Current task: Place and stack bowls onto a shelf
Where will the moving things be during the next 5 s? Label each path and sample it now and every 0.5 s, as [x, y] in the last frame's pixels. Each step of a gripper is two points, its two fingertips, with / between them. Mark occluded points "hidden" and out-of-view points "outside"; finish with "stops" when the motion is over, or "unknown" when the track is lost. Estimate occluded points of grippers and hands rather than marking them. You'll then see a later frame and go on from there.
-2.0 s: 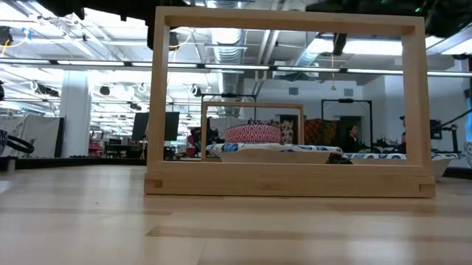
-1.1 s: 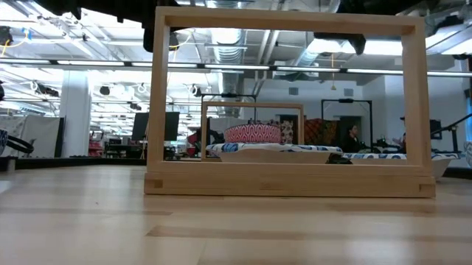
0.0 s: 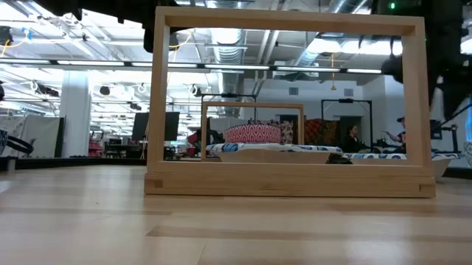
blue and white patterned plate: [401, 164] [401, 164] [401, 164] [401, 157] [352, 127] [291, 95] [279, 124] [275, 131] [275, 140] [275, 144] [275, 144]
robot's right gripper: [429, 115]/[453, 116] [412, 137]/[431, 134] [411, 160]/[423, 157] [420, 152]/[421, 152] [400, 86]/[401, 87] [321, 102]/[321, 102] [313, 125]/[314, 126] [309, 123]/[314, 127] [318, 97]/[330, 113] [355, 87]/[362, 104] [300, 9]/[299, 32]

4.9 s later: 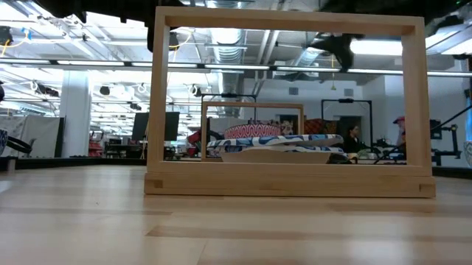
dark blue patterned bowl: [1, 144] [1, 144] [1, 144] [1, 144] [1, 144] [2, 145] [11, 135] [70, 87] [188, 91] [237, 104] [243, 111]
robot's left gripper: [201, 17]/[201, 17] [201, 17]/[201, 17] [203, 17]/[204, 14] [105, 58]/[112, 40] outside/[16, 91] outside outside [88, 64]/[89, 64] [204, 80]/[204, 80] [238, 101]/[238, 101] [243, 113]/[243, 113]
robot's right gripper: [302, 23]/[303, 46] [300, 7]/[298, 28] [300, 7]/[298, 28] [300, 7]/[298, 29] [300, 11]/[299, 32] [299, 13]/[299, 34] [299, 13]/[299, 34] [299, 3]/[298, 25] outside stops

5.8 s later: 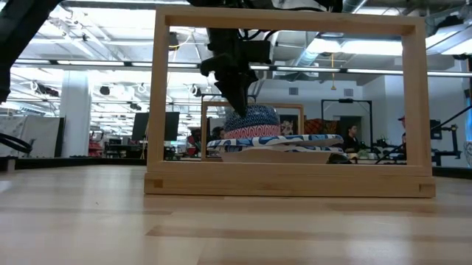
robot's left gripper: [245, 115]/[244, 115] [246, 98]/[243, 96] [254, 78]/[257, 74] [257, 93]/[257, 93] [252, 102]/[252, 102] [252, 111]/[252, 111] [236, 29]/[236, 29] outside stops
robot's right gripper: outside outside outside outside outside outside outside/[295, 7] outside/[293, 11] outside/[294, 19] [452, 85]/[460, 100] outside

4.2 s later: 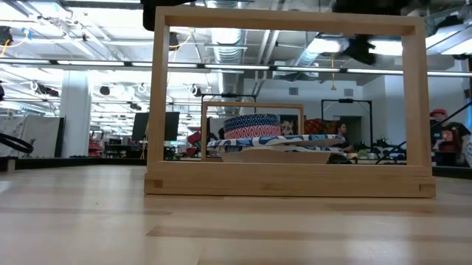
light teal patterned bowl: [470, 153] [470, 153] [466, 129] [461, 92] [456, 55] [356, 50] [270, 54] [258, 70] [249, 85] [250, 100] [250, 114]
robot's right gripper: [328, 35]/[331, 58] outside outside outside outside [341, 68]/[342, 70] [280, 74]/[281, 75] [269, 85]/[270, 87] [272, 92]/[274, 93] [274, 112]/[276, 113] [270, 109]/[278, 112]

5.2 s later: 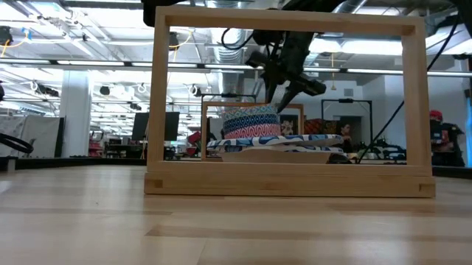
robot's left gripper: outside outside outside outside outside outside outside outside outside outside [204, 38]/[204, 38]
robot's right gripper: [268, 106]/[279, 111] [289, 78]/[302, 87] [309, 78]/[318, 87] [274, 61]/[275, 64] [287, 24]/[287, 26] [296, 26]/[295, 28] [296, 29]/[296, 30] [297, 33]/[297, 34] [298, 35]/[298, 36] [299, 36]/[299, 37] [301, 18]/[301, 19]

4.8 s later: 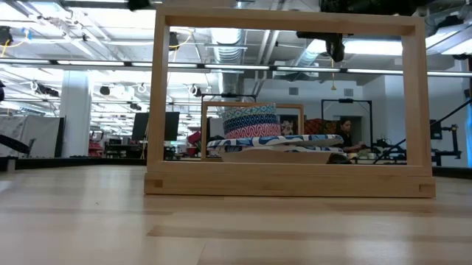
blue and white patterned plate: [199, 3] [252, 74] [280, 117] [289, 125] [289, 131] [286, 140] stops
robot's left gripper: outside [238, 71]/[238, 71] [239, 93]/[239, 93] [248, 110]/[248, 110] [237, 117]/[247, 108] [206, 92]/[219, 80] [196, 24]/[201, 7] [179, 19]/[181, 2] [178, 23]/[181, 7] stops
robot's right gripper: [298, 34]/[298, 35] [309, 12]/[309, 14] [310, 17]/[310, 19] [311, 21]/[311, 22] [312, 23]/[312, 24] [311, 23]/[311, 24] [312, 20]/[312, 22] [320, 18]/[320, 21] outside/[468, 61] outside outside

